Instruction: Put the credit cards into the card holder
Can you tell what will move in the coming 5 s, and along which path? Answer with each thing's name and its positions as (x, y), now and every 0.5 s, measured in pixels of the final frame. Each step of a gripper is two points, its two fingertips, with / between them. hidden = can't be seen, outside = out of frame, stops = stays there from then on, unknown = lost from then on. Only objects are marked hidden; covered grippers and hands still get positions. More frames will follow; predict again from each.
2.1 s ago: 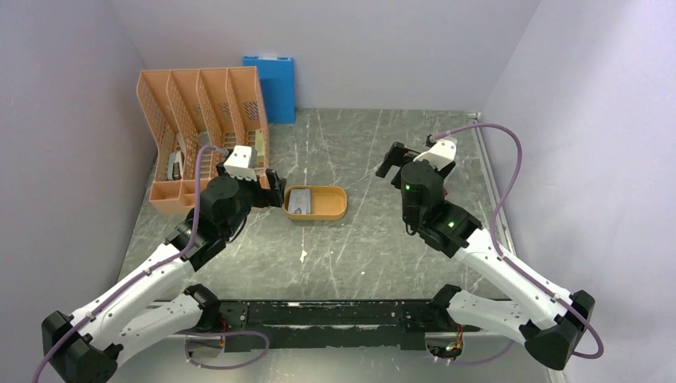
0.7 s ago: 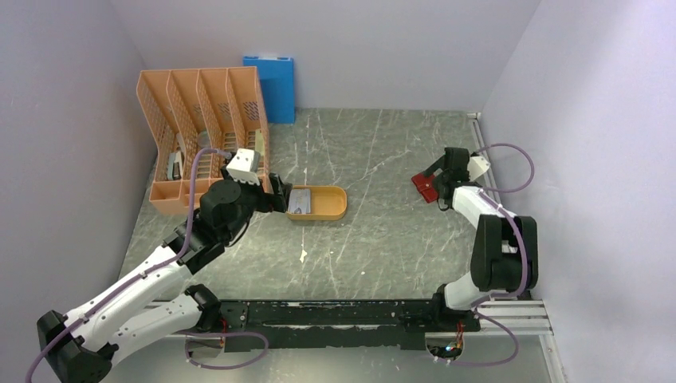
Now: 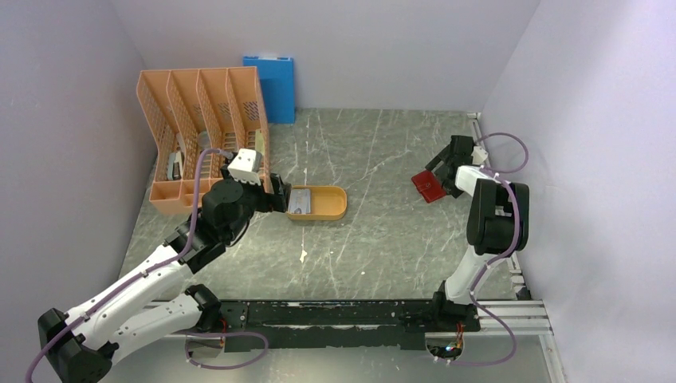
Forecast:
red card holder: (429, 185) (412, 187) (396, 196) (392, 201) (392, 201) (392, 201) (396, 200) (373, 170) (331, 208) (317, 224) (317, 224)
robot's left gripper: (259, 178)/(290, 184) (258, 178)/(289, 184) (262, 180)/(293, 187) (265, 182)/(295, 189) (266, 183)/(296, 190) (266, 184)/(296, 191) (266, 184)/(295, 191) (269, 171)/(299, 182) (295, 175)/(309, 214) (309, 199)/(312, 240) (311, 213)/(312, 246)
robot's right gripper: (432, 171)/(449, 189) (413, 175)/(431, 187) (389, 193)/(411, 203) (393, 198)/(405, 214) (393, 208)/(399, 220) (396, 208)/(399, 216) (399, 208)/(400, 208) (384, 176)/(385, 176) (346, 212)/(346, 212) (339, 227)/(339, 227) (341, 225)/(341, 225)

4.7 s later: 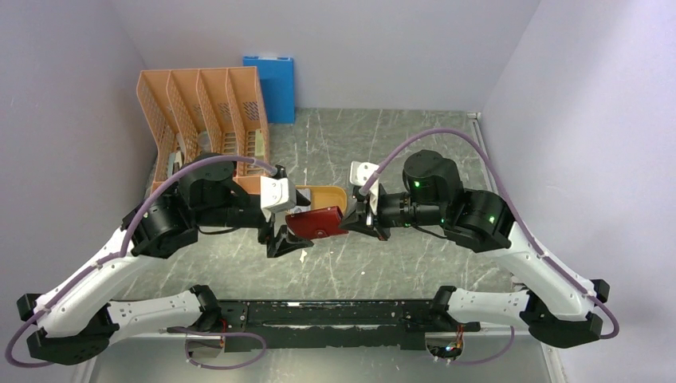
red card holder: (316, 223) (318, 225) (320, 226) (322, 227) (319, 218) (315, 209) (310, 191) (305, 167) (300, 151) (298, 153) (295, 154)
robot's left gripper: (311, 206)/(313, 243) (314, 219)/(313, 247) (317, 217)/(317, 246) (319, 219)/(317, 244) (318, 225)/(317, 238) (316, 226)/(316, 228) (298, 169)/(299, 170) (298, 155)/(299, 155) (294, 152)/(295, 152) stops
robot's right gripper: (339, 224)/(339, 224) (342, 225)/(342, 225) (345, 228)/(345, 228) (346, 229)/(346, 229) (346, 229)/(346, 229) (345, 237)/(349, 212) (333, 180)/(348, 167) (310, 153)/(327, 152) (300, 154)/(318, 153) (298, 151)/(312, 149) (301, 152)/(308, 151)

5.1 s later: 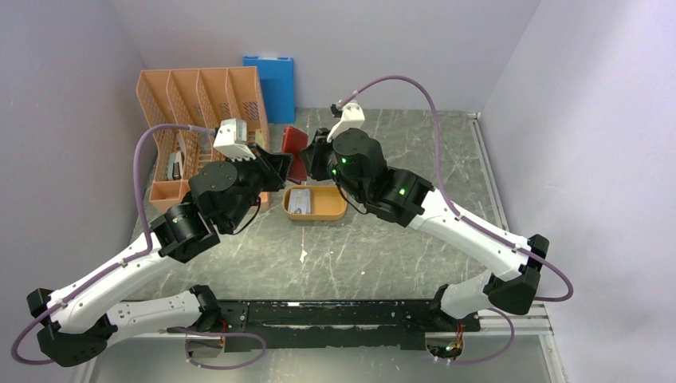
red card holder: (295, 154) (295, 154) (293, 154) (286, 158) (292, 170) (300, 173) (310, 176) (311, 178) (314, 181) (323, 182) (333, 193)
robot's left gripper: (290, 155)/(291, 155) (290, 155)/(292, 155) (287, 154)/(288, 154) (280, 158)/(282, 157) (283, 170)/(284, 170) (289, 173)/(290, 173) (301, 176)/(301, 176) (300, 178)/(300, 178) (304, 179)/(304, 179) (314, 180)/(314, 180) (320, 187)/(323, 190)
robot's right gripper: (302, 152)/(307, 151) (304, 152)/(304, 152) (317, 153)/(317, 153) (329, 164)/(343, 162) (319, 177)/(336, 168) (334, 178)/(344, 171) (330, 181)/(335, 174) (336, 182)/(340, 176) (330, 186)/(331, 180) (327, 189)/(327, 187) (334, 195)/(334, 195)

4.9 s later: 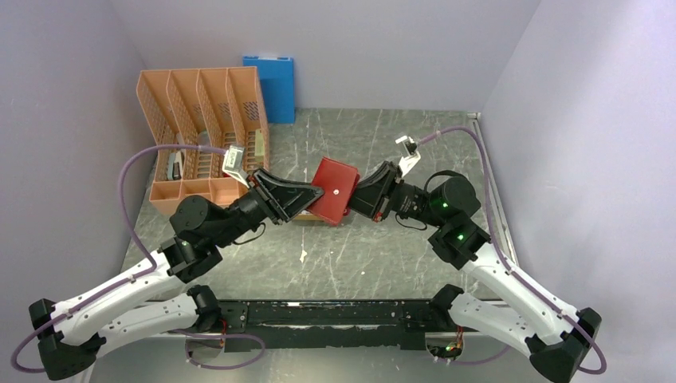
red card holder: (333, 190) (337, 207) (342, 238) (344, 249) (346, 249) (348, 250) (346, 251) (346, 251) (346, 248) stops
robot's left gripper: (321, 186)/(322, 188) (312, 200)/(323, 203) (286, 225)/(303, 223) (285, 240)/(304, 238) (310, 245)/(328, 249) (316, 244)/(333, 249) (306, 236)/(323, 239) (306, 241)/(325, 244) (312, 242)/(331, 245) (313, 243)/(332, 246) (325, 245)/(339, 248)
robot's right gripper: (333, 194)/(333, 194) (345, 208)/(345, 208) (342, 240)/(342, 240) (356, 252)/(356, 252) (370, 261)/(370, 261) (369, 250)/(384, 253) (348, 242)/(358, 245) (352, 252)/(360, 254) (348, 248)/(355, 250) stops

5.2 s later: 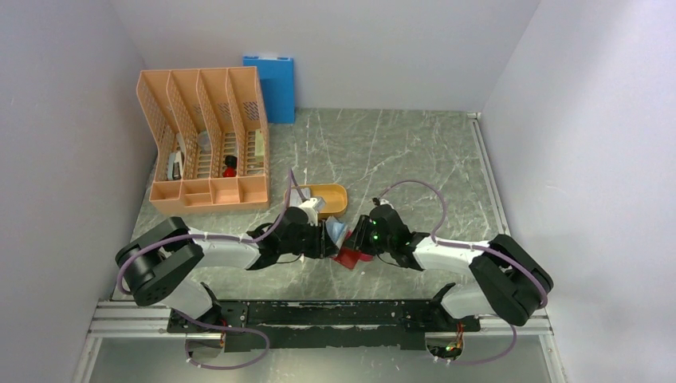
robot's left gripper: (333, 250)/(338, 251) (336, 250)/(336, 250) (343, 252)/(343, 252) (347, 252)/(347, 253) (336, 242)/(343, 246) (311, 242)/(325, 244) (309, 247)/(323, 248) (317, 249)/(329, 250) (332, 244)/(332, 244) (337, 241)/(337, 241) (340, 244)/(340, 244)
robot's right gripper: (345, 244)/(352, 246) (357, 245)/(370, 251) (340, 229)/(357, 238) (344, 238)/(357, 243) (361, 245)/(362, 246) (346, 240)/(347, 240) (344, 239)/(344, 239) (343, 239)/(344, 239) (344, 239)/(349, 240) (346, 224)/(363, 228) (338, 222)/(355, 229)

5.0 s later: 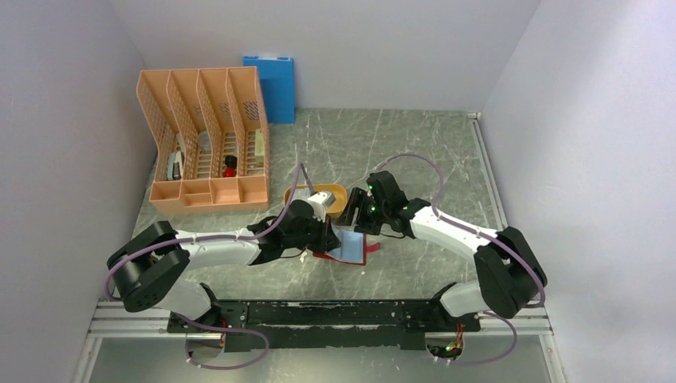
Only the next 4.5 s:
red card holder: (342, 245) (341, 249) (342, 255) (342, 256) (335, 255) (327, 253) stops
robot's left gripper: (340, 244)/(340, 244) (342, 246)/(342, 246) (339, 240)/(347, 244) (327, 247)/(336, 250) (307, 244)/(317, 246) (308, 250)/(315, 251) (309, 252)/(311, 252) (310, 251)/(312, 251) (307, 250)/(309, 251) (303, 244)/(310, 244)
robot's right gripper: (337, 222)/(354, 229) (339, 230)/(351, 234) (351, 241)/(352, 242) (356, 244)/(356, 244) (339, 241)/(339, 241) (333, 239)/(334, 239) (339, 238)/(343, 237) (337, 237)/(343, 236) (325, 255)/(331, 254) (329, 252)/(332, 252)

